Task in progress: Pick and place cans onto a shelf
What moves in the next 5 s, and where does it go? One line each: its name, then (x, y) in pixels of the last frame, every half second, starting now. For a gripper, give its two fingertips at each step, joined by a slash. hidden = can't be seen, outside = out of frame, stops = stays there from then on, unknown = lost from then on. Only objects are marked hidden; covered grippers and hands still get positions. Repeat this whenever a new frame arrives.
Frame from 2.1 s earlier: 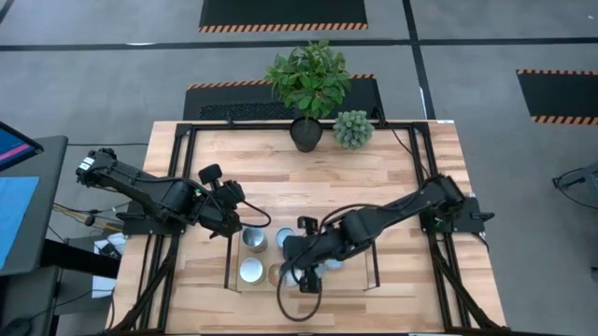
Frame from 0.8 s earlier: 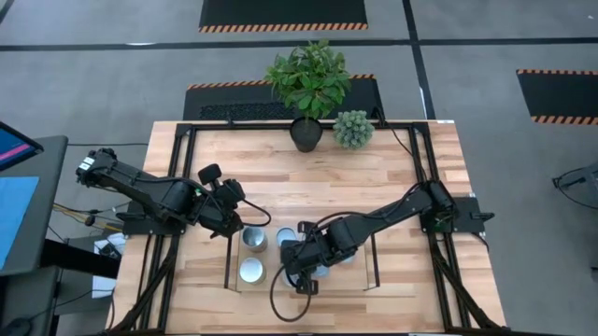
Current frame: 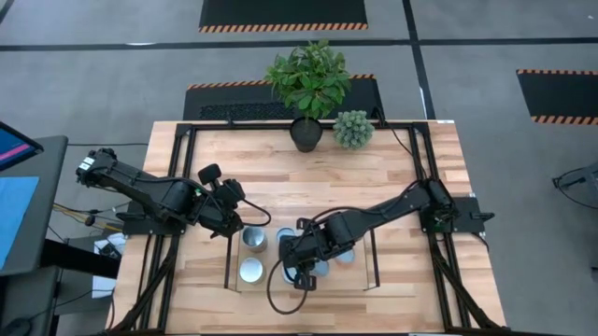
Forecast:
robot's right gripper: (292, 263)/(292, 259) (287, 257)/(288, 251) (290, 268)/(290, 261) (282, 276)/(283, 270) (277, 272)/(277, 266) (307, 259)/(309, 252) (308, 266)/(309, 259) stops

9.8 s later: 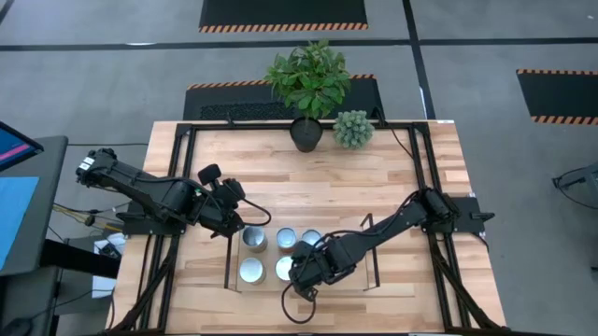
robot's right gripper: (309, 272)/(313, 266) (308, 272)/(311, 267) (308, 273)/(311, 268) (306, 275)/(309, 270) (308, 275)/(311, 269) (332, 258)/(336, 252) (337, 261)/(341, 256) (344, 272)/(348, 267) (344, 270)/(346, 265) (345, 270)/(347, 265) (343, 261)/(344, 255)

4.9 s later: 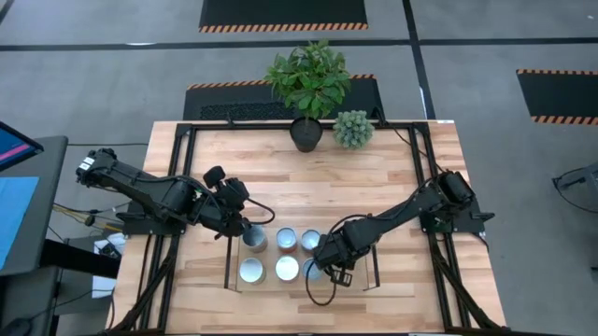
robot's left gripper: (248, 195)/(248, 195) (248, 195)/(248, 195) (248, 195)/(248, 195) (250, 196)/(250, 196) (239, 195)/(239, 195) (235, 195)/(235, 195) (236, 190)/(236, 190) (229, 186)/(229, 186) (231, 192)/(231, 192) (237, 196)/(237, 196) (240, 194)/(240, 194)
robot's right gripper: (343, 263)/(344, 257) (340, 264)/(341, 258) (332, 244)/(333, 238) (352, 213)/(353, 207) (385, 195)/(385, 190) (394, 188)/(393, 183) (374, 193)/(374, 187) (343, 214)/(344, 208) (339, 216)/(339, 209) (333, 225)/(332, 218) (336, 227)/(335, 221)

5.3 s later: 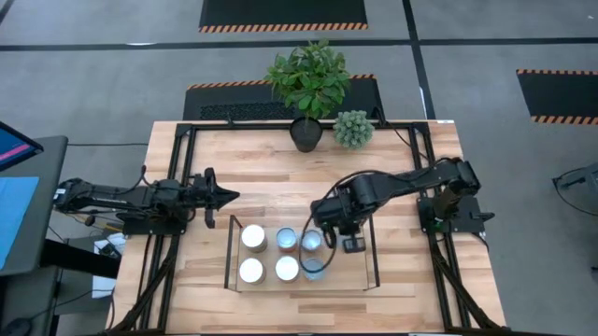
robot's right gripper: (342, 230)/(341, 223) (343, 241)/(342, 235) (343, 245)/(342, 239) (342, 246)/(341, 239) (348, 239)/(347, 233) (350, 244)/(349, 238) (345, 249)/(343, 243) (344, 250)/(344, 244) (342, 252)/(341, 246) (340, 248)/(339, 243) (342, 237)/(342, 231)

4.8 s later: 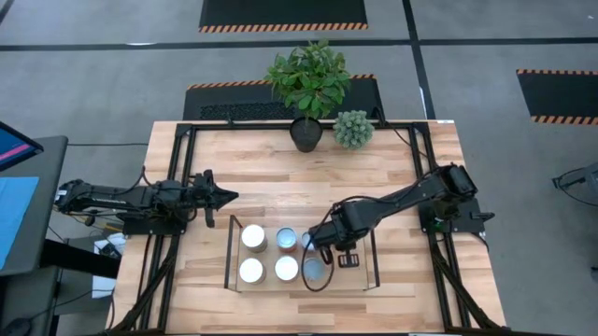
robot's left gripper: (239, 195)/(239, 195) (239, 195)/(239, 195) (238, 189)/(238, 189) (236, 184)/(236, 184) (235, 178)/(235, 178) (235, 177)/(235, 177) (235, 178)/(235, 178) (236, 181)/(236, 181) stops
robot's right gripper: (342, 244)/(342, 238) (344, 225)/(343, 218) (371, 202)/(372, 195) (396, 180)/(397, 173) (398, 193)/(397, 186) (399, 197)/(397, 191) (412, 181)/(409, 175) (405, 183)/(402, 177) (391, 183)/(391, 183) (382, 183)/(382, 183) (335, 225)/(335, 225)

